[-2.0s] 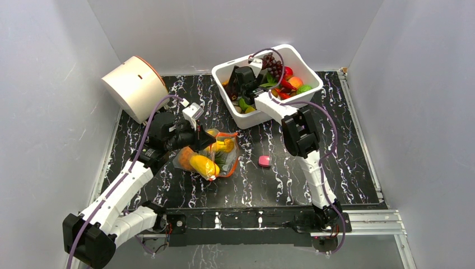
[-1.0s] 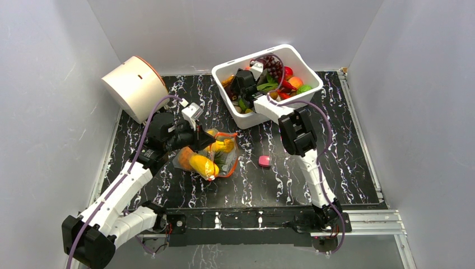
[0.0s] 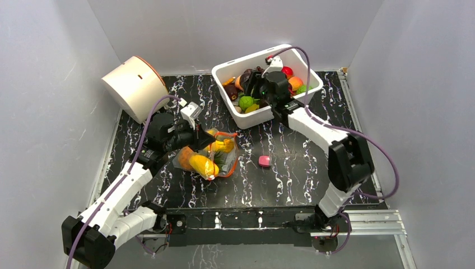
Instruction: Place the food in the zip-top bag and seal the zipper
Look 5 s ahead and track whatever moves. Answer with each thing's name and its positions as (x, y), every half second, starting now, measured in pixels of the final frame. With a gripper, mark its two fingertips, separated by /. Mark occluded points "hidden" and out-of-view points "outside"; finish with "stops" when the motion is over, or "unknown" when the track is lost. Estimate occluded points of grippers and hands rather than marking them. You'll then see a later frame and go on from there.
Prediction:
clear zip-top bag with orange zipper and toy food: (209, 155) (207, 154) (206, 154) (207, 154) (209, 152) (216, 149) (220, 150) stops
dark purple plum: (248, 77) (245, 107) (230, 142) (220, 156) (217, 156) (216, 152) stops
robot's right gripper: (244, 84)/(253, 84) (245, 113)/(252, 109) (229, 153)/(234, 146) (221, 164)/(227, 156) (214, 161)/(221, 155) (210, 155)/(220, 147) (222, 157)/(233, 143) (227, 175)/(228, 168) (222, 186)/(221, 176) (216, 185)/(216, 176) (218, 171)/(218, 171)

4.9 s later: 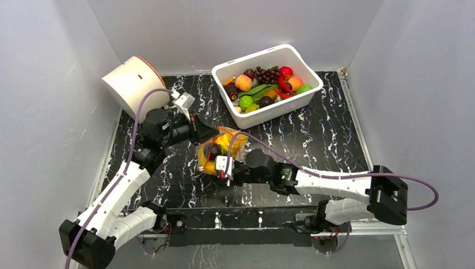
dark purple plum: (213, 151) (226, 149) (229, 147) (229, 148) (229, 149) (228, 149) (228, 148) (229, 146) (230, 148) stops
robot's left gripper: (219, 131)/(219, 131) (219, 130)/(224, 138) (213, 150)/(215, 162) (207, 154)/(210, 165) (209, 162)/(209, 162) stops
robot's right gripper: (216, 176)/(216, 176) (221, 167)/(221, 167) (224, 165)/(224, 165) (224, 166)/(224, 166) (224, 167)/(224, 167) (216, 167)/(217, 161) (207, 168)/(207, 161) (205, 168)/(206, 157) (205, 164)/(205, 157) (206, 163)/(206, 162) (214, 159)/(214, 158)

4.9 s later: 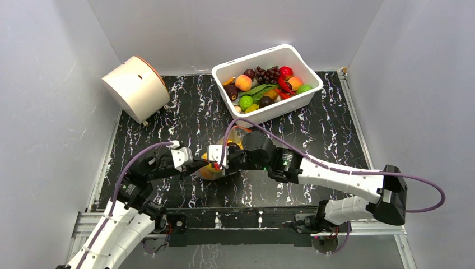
clear zip-top bag with orange zipper and toy food: (225, 154) (224, 157) (224, 159) (224, 160) (227, 166) (230, 170) (230, 167) stops
robot's left gripper: (209, 162)/(209, 162) (209, 161)/(209, 161) (211, 156)/(213, 165) (214, 160)/(214, 160) (207, 154)/(207, 154) (204, 152)/(204, 152) (202, 151)/(202, 151) (201, 149)/(201, 149) (197, 146)/(197, 146) (200, 143)/(206, 155) (220, 148)/(221, 160)
robot's right gripper: (210, 160)/(210, 159) (218, 158)/(218, 157) (218, 160)/(218, 159) (216, 160)/(216, 159) (223, 156)/(223, 155) (230, 154)/(230, 153) (236, 151)/(236, 150) (242, 150)/(242, 149) (253, 149)/(253, 148) (251, 151)/(252, 150) (236, 155)/(236, 154)

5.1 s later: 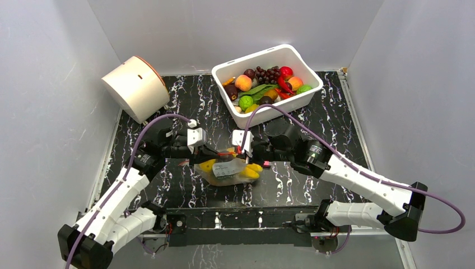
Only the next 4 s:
clear zip-top bag with orange zipper and toy food: (226, 167) (224, 167) (224, 168) (217, 161) (212, 157) (204, 158) (197, 160) stops
robot's left gripper: (220, 155)/(220, 155) (216, 154)/(216, 154) (216, 153)/(216, 153) (213, 147)/(213, 147) (202, 136)/(202, 136) (184, 130)/(202, 137) (187, 124)/(207, 132) (192, 123)/(210, 127) (188, 124)/(207, 129)
robot's right gripper: (236, 155)/(236, 154) (245, 150)/(245, 149) (248, 149)/(248, 148) (250, 147)/(254, 137) (244, 151)/(255, 127) (238, 143)/(255, 125) (238, 136)/(259, 128) (247, 129)/(269, 127) (251, 127)/(273, 126)

